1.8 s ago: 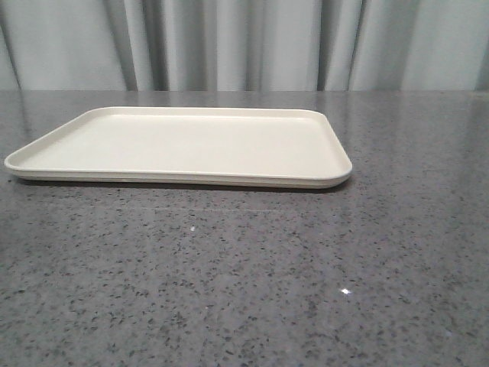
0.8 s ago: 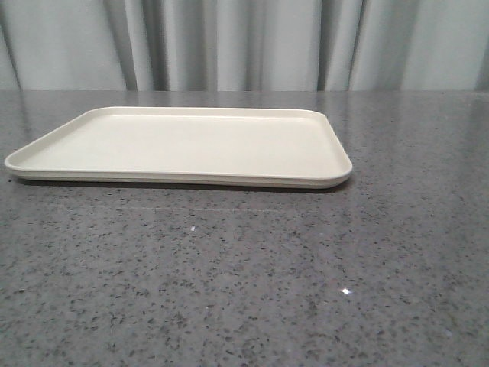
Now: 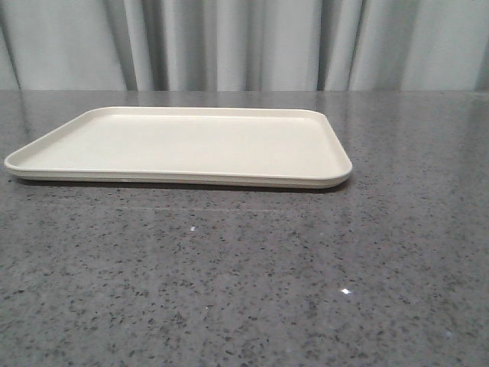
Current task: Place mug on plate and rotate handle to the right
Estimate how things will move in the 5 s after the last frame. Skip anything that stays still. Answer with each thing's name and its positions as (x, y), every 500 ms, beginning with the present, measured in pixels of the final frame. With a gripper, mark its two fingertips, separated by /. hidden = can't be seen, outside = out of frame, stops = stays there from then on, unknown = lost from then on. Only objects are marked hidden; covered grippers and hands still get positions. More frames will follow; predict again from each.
white smiley mug with black handle: hidden hidden hidden hidden hidden hidden (142, 9) (174, 48) (196, 86) (198, 100) (199, 106)
left gripper: outside outside outside outside outside outside outside (173, 54)/(160, 51) (174, 67)/(160, 63) (177, 82)/(163, 79) (178, 89)/(164, 86)

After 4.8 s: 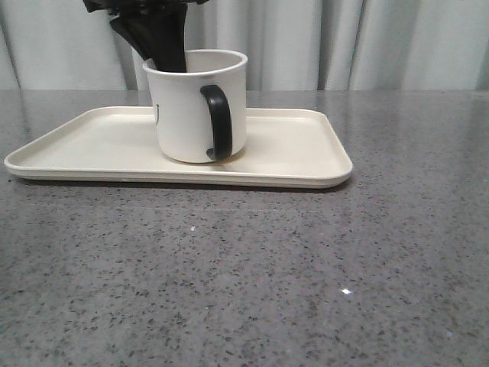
left gripper: (178, 89)/(164, 86) (178, 89)/(164, 86) (189, 89)/(158, 85) outside outside outside outside outside outside outside outside

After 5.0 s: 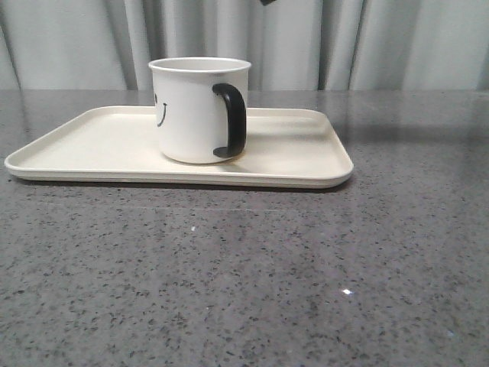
white smiley mug with black handle: (200, 110) (200, 110) (200, 110) (200, 110) (200, 109) (201, 106) (199, 89) (220, 14) (204, 28) (205, 57) (204, 94)
right gripper: (246, 0)/(264, 4) (212, 6)/(235, 9) (206, 46)/(229, 50) (203, 64)/(228, 68) (204, 74)/(226, 77) (211, 72)/(225, 76) (213, 55)/(222, 59) outside outside (183, 38)/(189, 33) (178, 63)/(184, 56)

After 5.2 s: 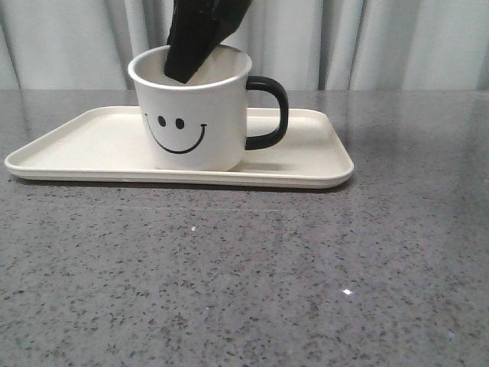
white smiley mug with black handle: (200, 109) (195, 108) (189, 107) (186, 108) (188, 112) (189, 113) (191, 116) (183, 119) (179, 119) stops
right gripper: (175, 79)/(180, 71) (169, 77)/(175, 69) (164, 75)/(170, 68) (161, 76)/(168, 69) (163, 82)/(169, 74) (164, 82)/(168, 74) (164, 79)/(160, 68) (158, 63)/(154, 50) outside outside outside

